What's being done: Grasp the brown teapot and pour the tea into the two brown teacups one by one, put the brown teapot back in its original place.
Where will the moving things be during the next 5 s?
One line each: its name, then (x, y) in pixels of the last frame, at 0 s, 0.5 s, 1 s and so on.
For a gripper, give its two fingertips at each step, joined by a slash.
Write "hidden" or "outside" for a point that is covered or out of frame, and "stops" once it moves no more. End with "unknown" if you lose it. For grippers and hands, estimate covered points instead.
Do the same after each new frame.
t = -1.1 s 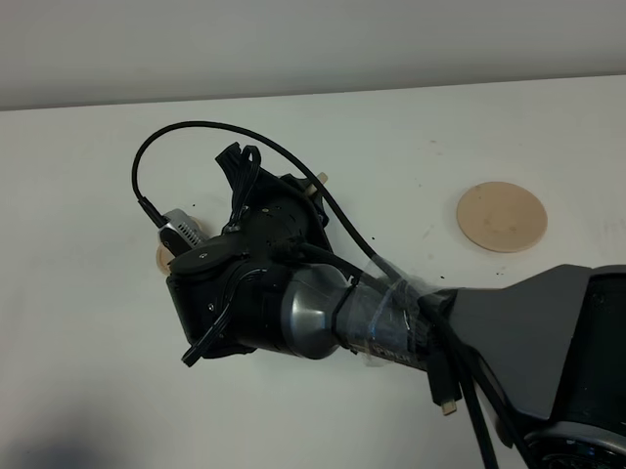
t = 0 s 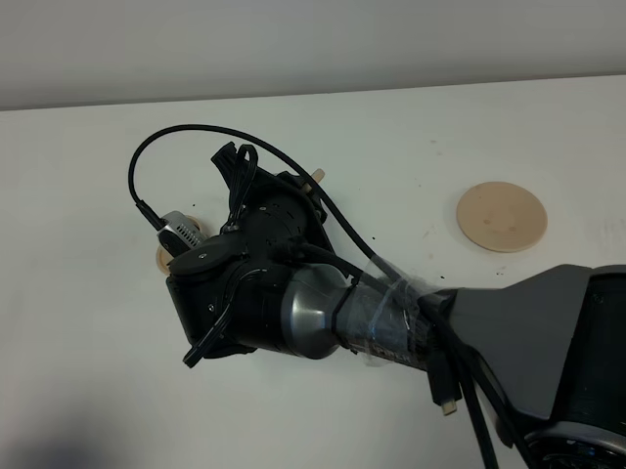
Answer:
brown teapot: (280, 214) (280, 214) (280, 214) (280, 216) (282, 220) (283, 224) (281, 236) (288, 246) (318, 222) (425, 206) (487, 188)
black robot gripper: (314, 195)/(303, 183) (314, 195)/(303, 183) (314, 195)/(303, 183) (315, 198)/(305, 185) (317, 203)/(307, 189) (319, 209)/(309, 195) (319, 237)/(318, 223) (326, 261)/(332, 248) (357, 242)/(362, 229) (463, 231)/(470, 219) (522, 219)/(531, 208)

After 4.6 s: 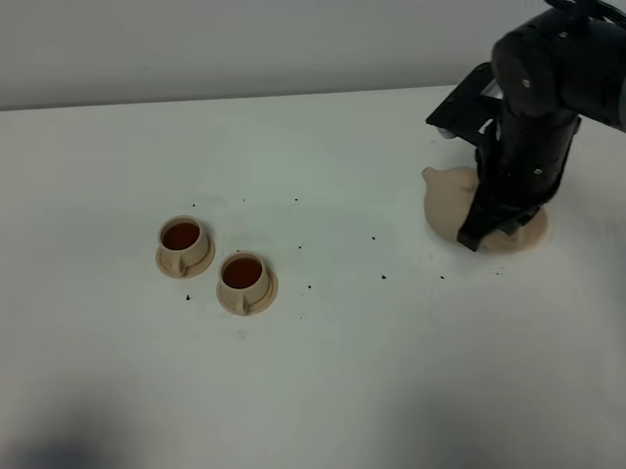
brown teapot: (465, 204) (495, 184) (496, 203) (506, 208) stops
black robot gripper: (503, 231)/(510, 219) (528, 216)/(538, 205) (526, 235)/(536, 225) (531, 239)/(543, 230) (538, 243)/(561, 230) (558, 253)/(599, 232) outside outside outside outside outside

